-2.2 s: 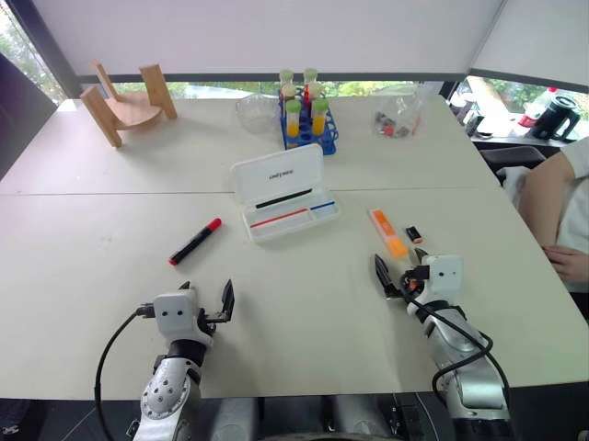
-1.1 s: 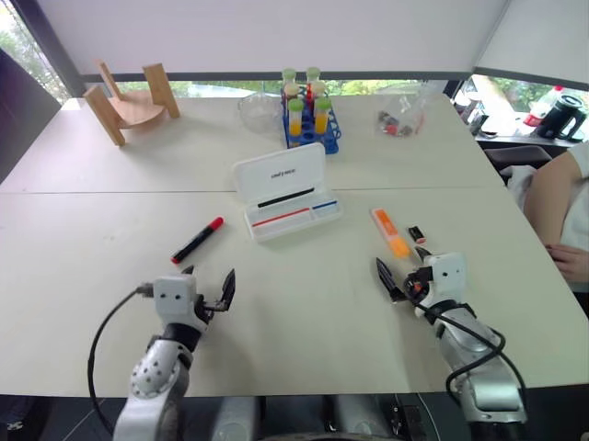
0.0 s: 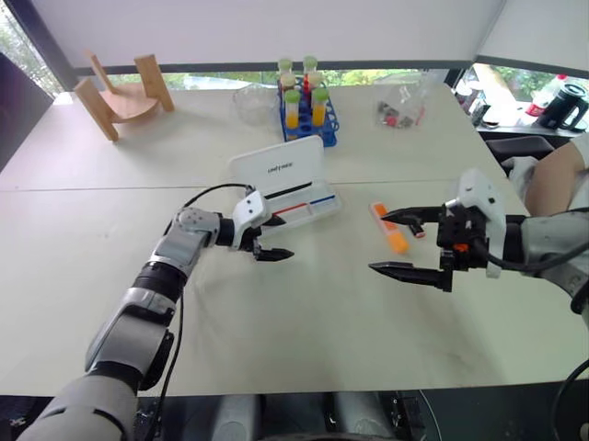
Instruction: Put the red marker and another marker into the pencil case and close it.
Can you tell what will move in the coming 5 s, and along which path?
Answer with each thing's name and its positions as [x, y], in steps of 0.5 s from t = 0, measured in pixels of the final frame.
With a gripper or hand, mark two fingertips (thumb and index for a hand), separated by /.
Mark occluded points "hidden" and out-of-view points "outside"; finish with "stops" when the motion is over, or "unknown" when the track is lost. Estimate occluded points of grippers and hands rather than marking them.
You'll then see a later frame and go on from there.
translucent white pencil case: [285, 186] [284, 210] [281, 224] [281, 225] [281, 225] [281, 225] [281, 225] [278, 225] [275, 225] [271, 225] [270, 226]
black marker with red cap: [196, 236] [196, 236] [196, 236] [196, 236] [192, 233] [185, 197] [265, 206] [283, 224] [280, 232] stops
orange highlighter: [389, 228] [389, 228] [389, 228] [390, 227] [391, 226] [391, 226] [391, 226] [387, 225] [384, 224] [369, 218] [328, 217]
small black eraser: [416, 229] [416, 229] [416, 229] [417, 228] [417, 227] [417, 227] [415, 227] [413, 226] [410, 225] [406, 223] [405, 222]
left gripper: [286, 221]/[294, 254] [271, 251]/[274, 257] [262, 264]/[263, 279] [204, 235]/[222, 253] [168, 216]/[191, 231] [184, 193]/[192, 201] [262, 200]/[266, 211] [254, 209]/[262, 235] [220, 210]/[235, 252] [190, 217]/[211, 258] [173, 216]/[196, 257]
right gripper: [368, 266]/[380, 218] [367, 258]/[380, 211] [364, 255]/[374, 207] [359, 254]/[367, 207] [357, 252]/[364, 205] [358, 247]/[368, 200] [362, 245]/[373, 198] [359, 235]/[379, 198] [356, 225]/[383, 201] [348, 219]/[367, 203] [312, 220]/[321, 204]

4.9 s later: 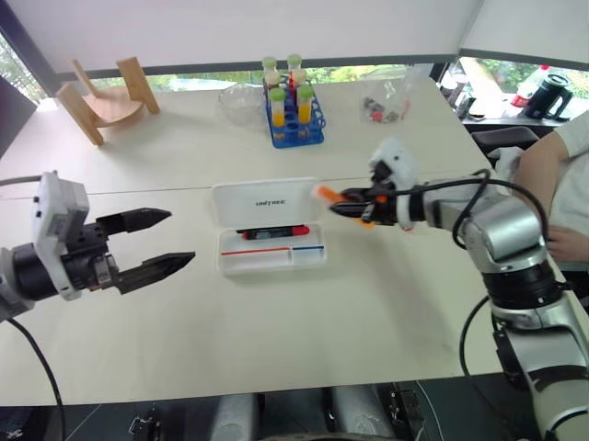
translucent white pencil case: [270, 226] [272, 225] [272, 225] [278, 224] [267, 226] [266, 226] [269, 226] [272, 224] [274, 224] [276, 224] [280, 238]
orange highlighter: [345, 207] [259, 258] [258, 255] [265, 256] [256, 257] [255, 258] [257, 257] [261, 256] [262, 256] stops
small black eraser: [405, 222] [407, 222] [407, 222] [413, 225] [402, 220] [384, 219] [320, 225] [309, 252] [313, 252] [315, 251] [318, 252]
left gripper: [172, 213]/[196, 254] [176, 228]/[197, 271] [179, 230]/[200, 273] [187, 225]/[208, 267] [204, 218]/[222, 261] [202, 215]/[221, 258] [201, 216]/[221, 259] [199, 221]/[220, 261] [186, 207]/[205, 239] [182, 178]/[183, 182] [258, 192]/[260, 196]
right gripper: [329, 208]/[339, 193] [247, 269]/[249, 250] [244, 268]/[245, 244] [302, 197]/[319, 160] [396, 230]/[421, 209] [382, 230]/[381, 216] [316, 228]/[318, 221] [307, 259]/[303, 245] [310, 257]/[311, 216] [324, 234]/[334, 191] [338, 246]/[350, 203]
human hand: [539, 226]/[535, 232] [542, 228]/[538, 233] [542, 228]/[538, 233] [550, 233]/[548, 239] [535, 223]/[532, 229] [533, 222]/[530, 228] [538, 225]/[535, 231] [542, 227]/[539, 233] [543, 228]/[540, 233] outside outside

